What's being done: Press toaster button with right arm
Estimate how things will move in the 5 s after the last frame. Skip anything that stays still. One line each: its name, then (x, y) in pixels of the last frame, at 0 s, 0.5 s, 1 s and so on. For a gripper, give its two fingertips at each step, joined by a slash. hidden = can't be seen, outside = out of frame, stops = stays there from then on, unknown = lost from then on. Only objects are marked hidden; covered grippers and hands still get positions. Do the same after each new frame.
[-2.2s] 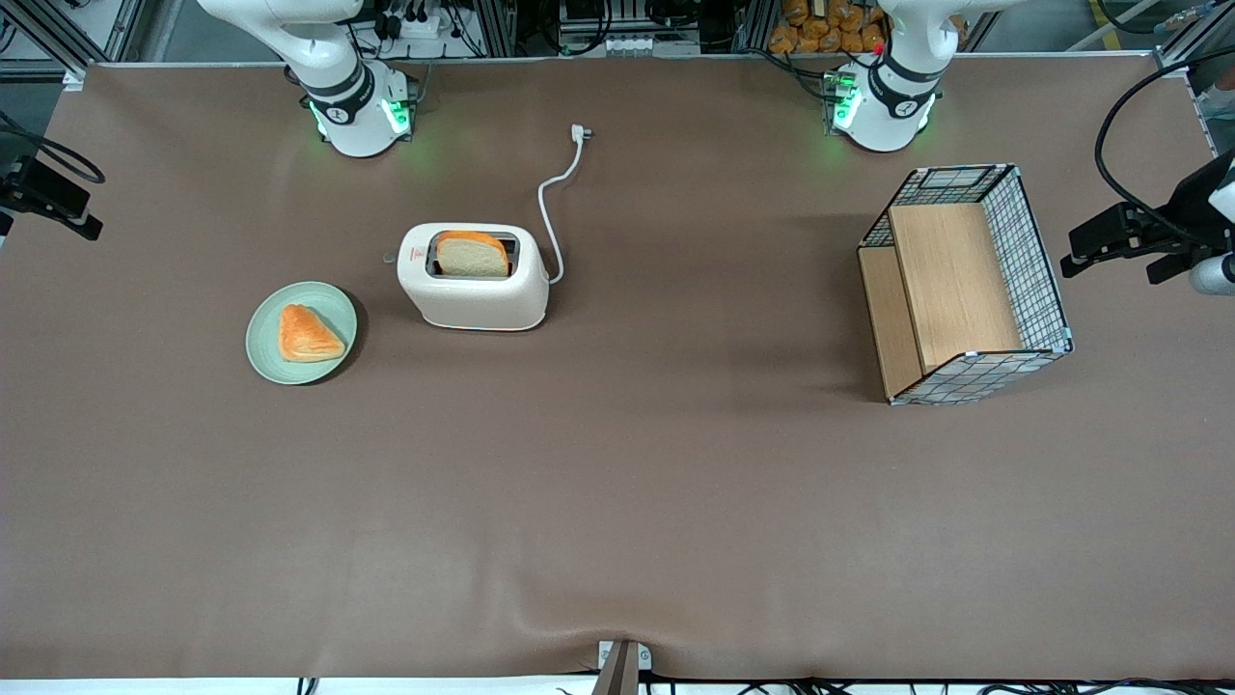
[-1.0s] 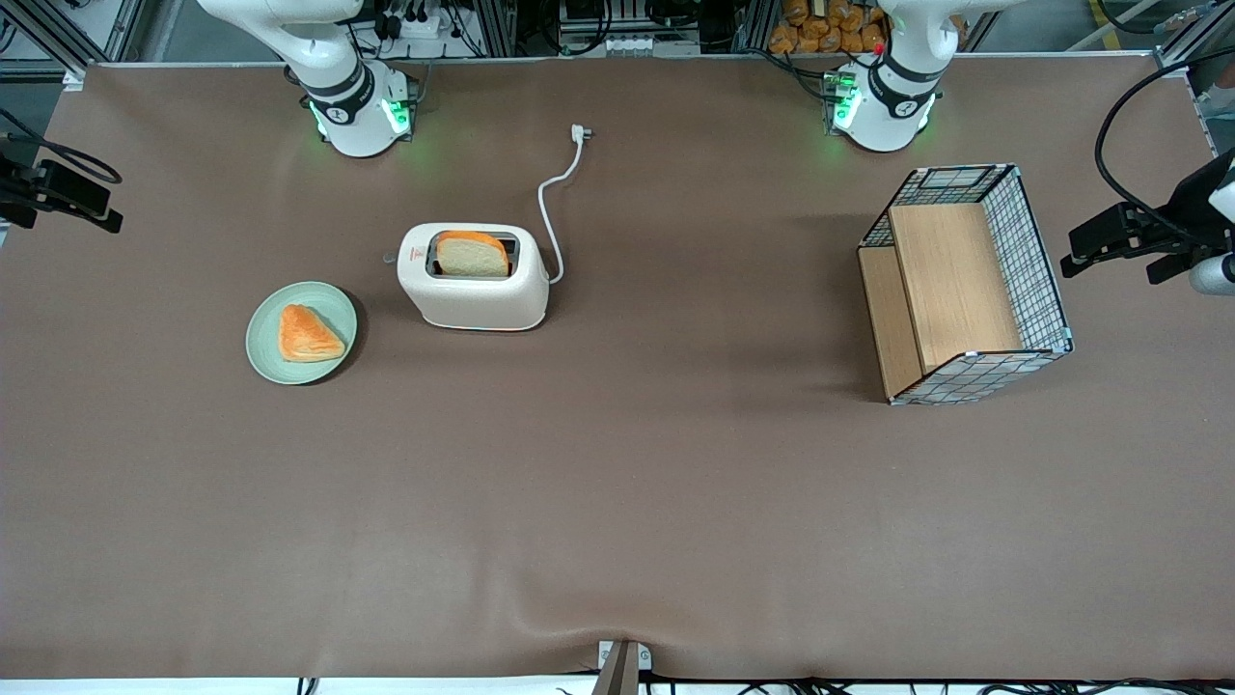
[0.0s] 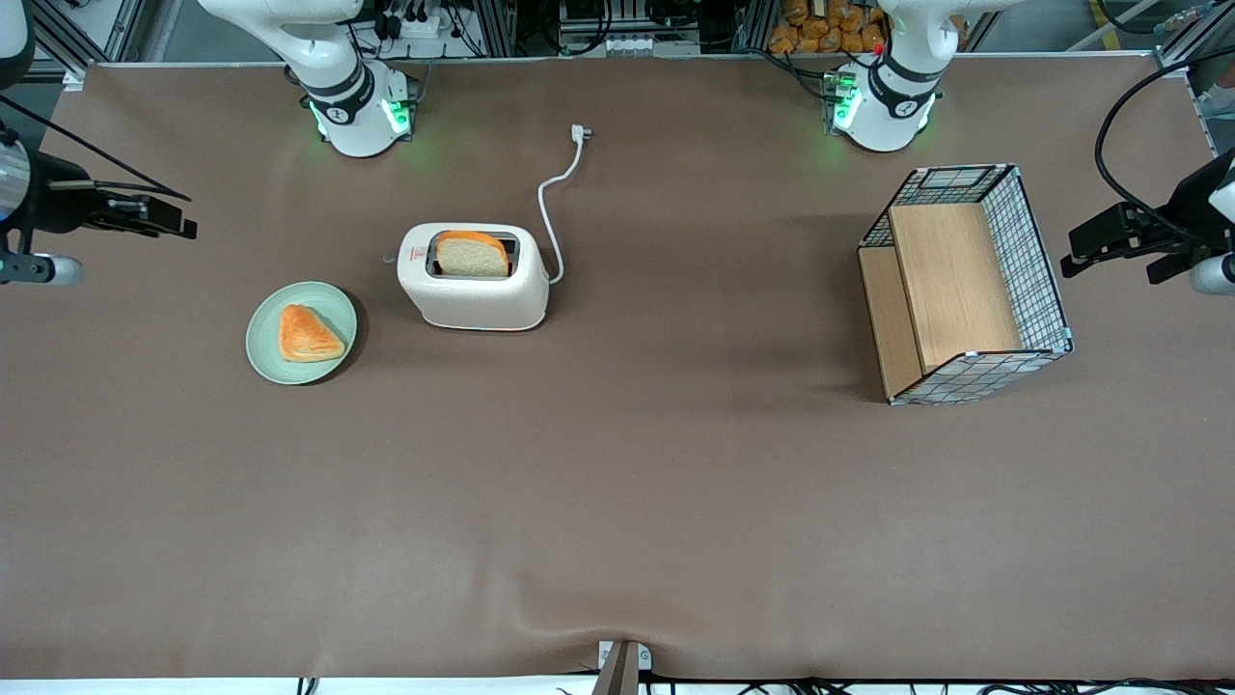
gripper: (155, 230)/(194, 231) (231, 228)/(231, 228) (280, 227)/(280, 227) (325, 242)/(325, 242) (353, 250)/(353, 250) (379, 255)/(379, 255) (390, 257)/(390, 257) (392, 261)/(392, 261) stops

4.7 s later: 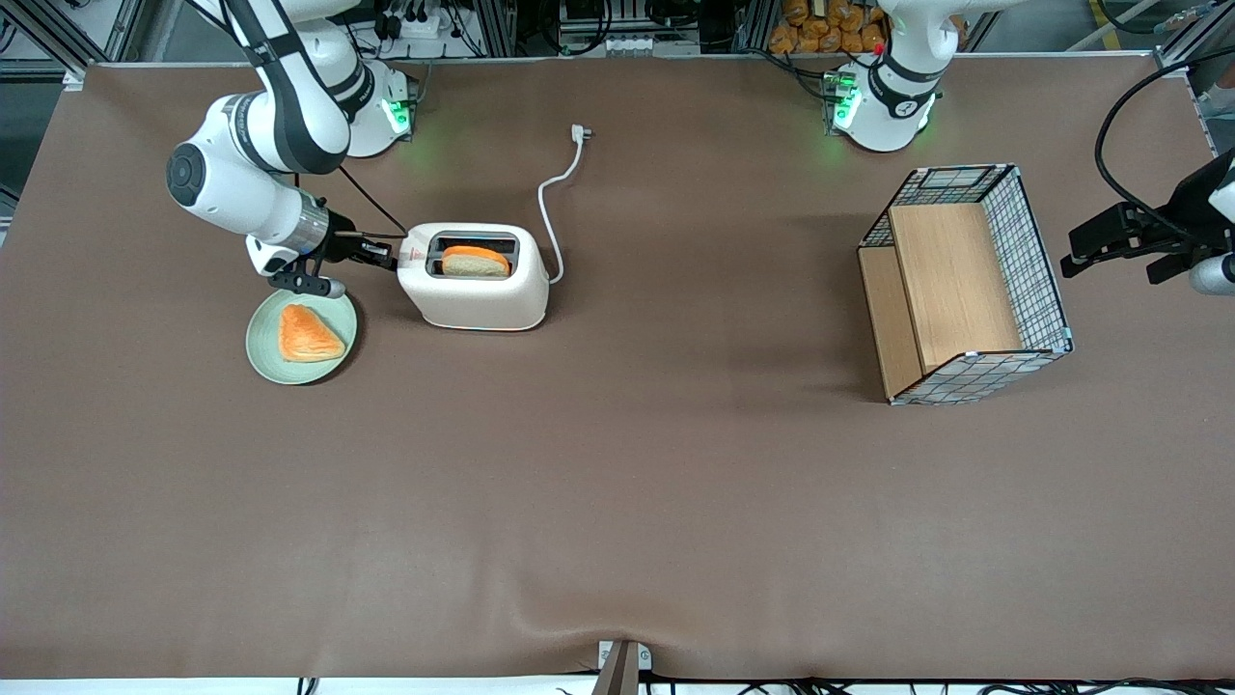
gripper: (395, 267)/(395, 267) (396, 269)/(397, 269) (401, 275)/(401, 275) (401, 275)/(401, 275) (401, 275)/(401, 275) (401, 275)/(401, 275) (399, 275)/(399, 275) (387, 278)/(387, 278) (319, 285)/(343, 282) (191, 288)/(240, 280) (48, 275)/(119, 264)

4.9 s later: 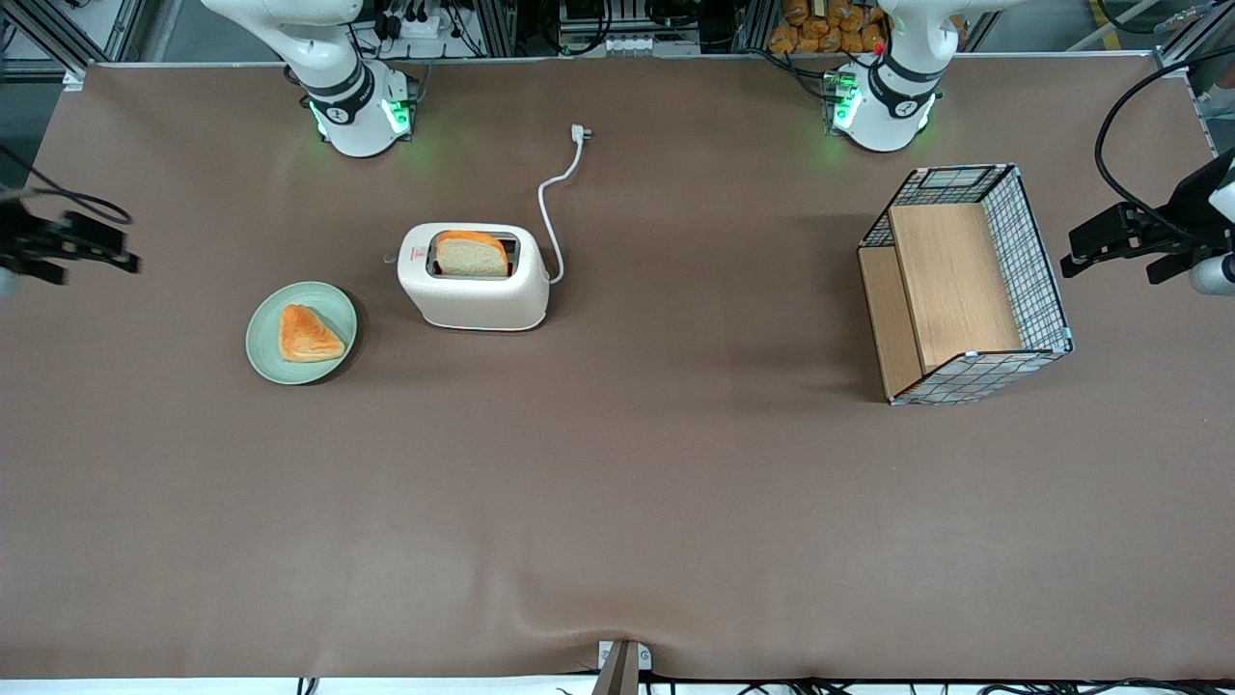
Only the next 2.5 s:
gripper: (67, 278)/(135, 268) (16, 275)/(96, 270) outside/(65, 231) outside/(57, 235) outside/(65, 235) outside/(70, 235)

